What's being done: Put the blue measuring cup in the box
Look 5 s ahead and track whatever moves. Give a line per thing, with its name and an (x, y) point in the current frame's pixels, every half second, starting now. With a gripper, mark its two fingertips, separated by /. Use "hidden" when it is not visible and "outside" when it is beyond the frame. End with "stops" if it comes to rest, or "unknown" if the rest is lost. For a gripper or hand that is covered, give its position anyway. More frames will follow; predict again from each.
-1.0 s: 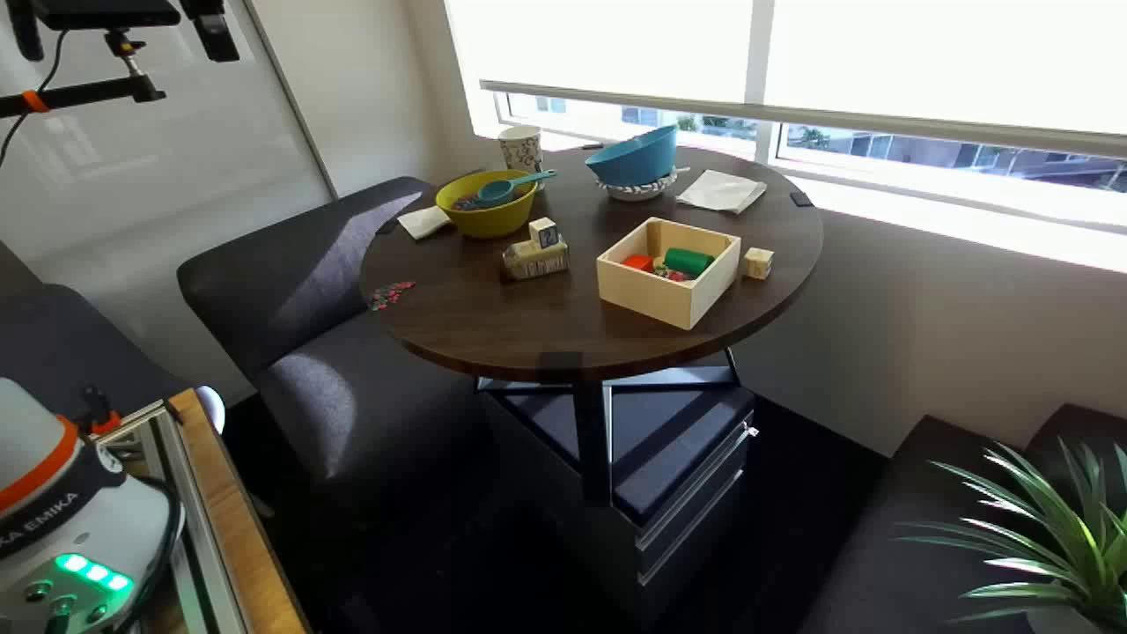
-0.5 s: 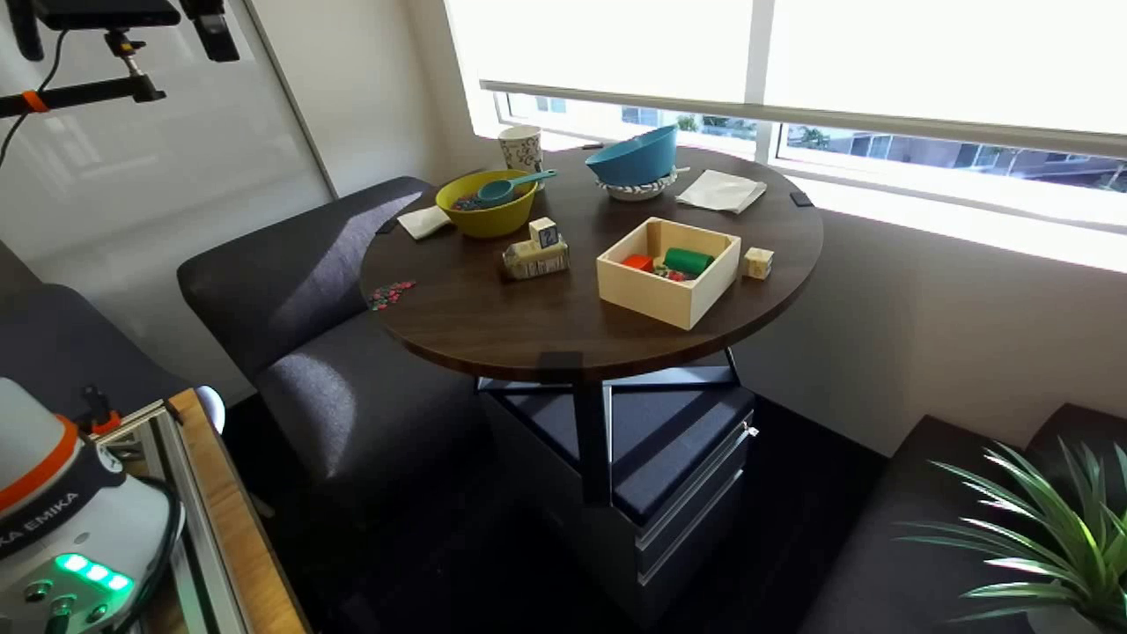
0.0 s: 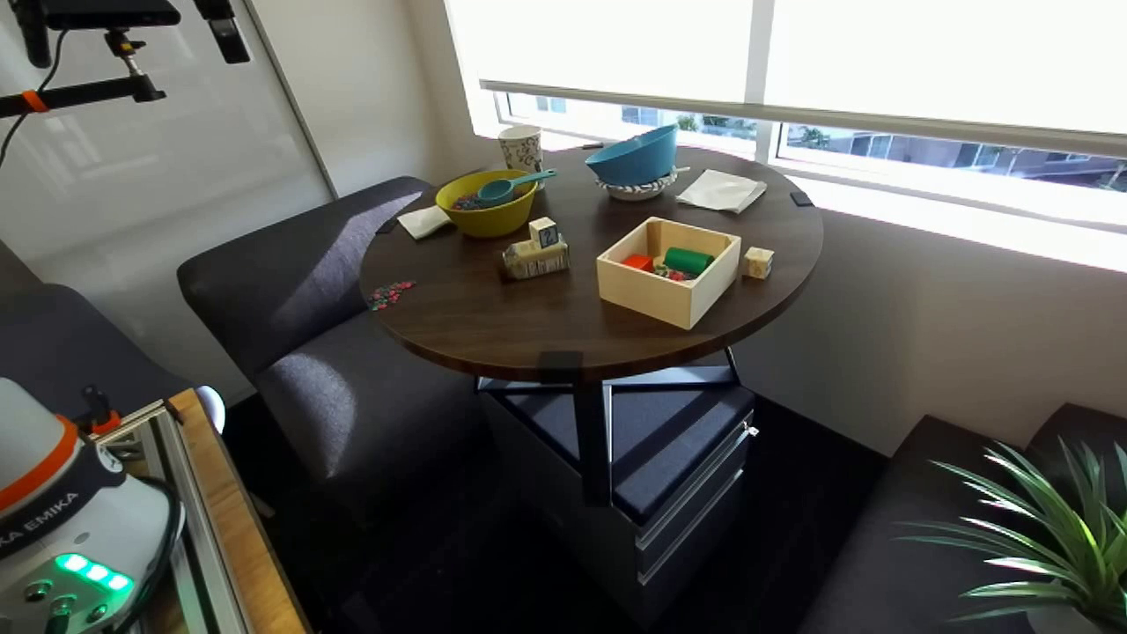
gripper: (242, 62)/(240, 55) (326, 70)/(330, 50) (361, 64)/(361, 44) (401, 111)/(398, 103) (419, 136)/(412, 126) (463, 187)/(446, 175) (474, 189)/(455, 176) (479, 189)/(459, 176) (486, 191)/(473, 182) (497, 194)/(486, 186) (493, 184)/(492, 183)

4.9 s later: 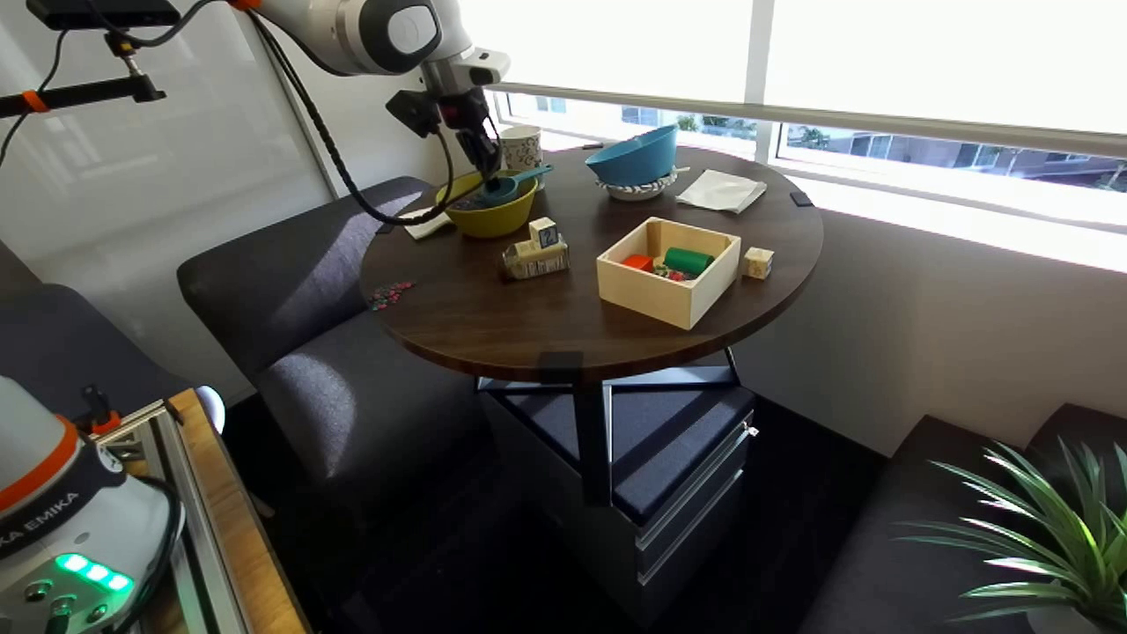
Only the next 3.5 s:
blue measuring cup: (507, 185) (537, 151) (567, 117) (610, 111) (653, 146) (673, 185) (681, 218) (688, 251)
gripper: (495, 189)/(493, 188) (489, 148)/(488, 147) (562, 101)/(561, 99) (586, 113)/(586, 112) (648, 143)/(648, 141) (666, 187)/(666, 186) (664, 219)/(664, 217) (669, 242)/(669, 239)

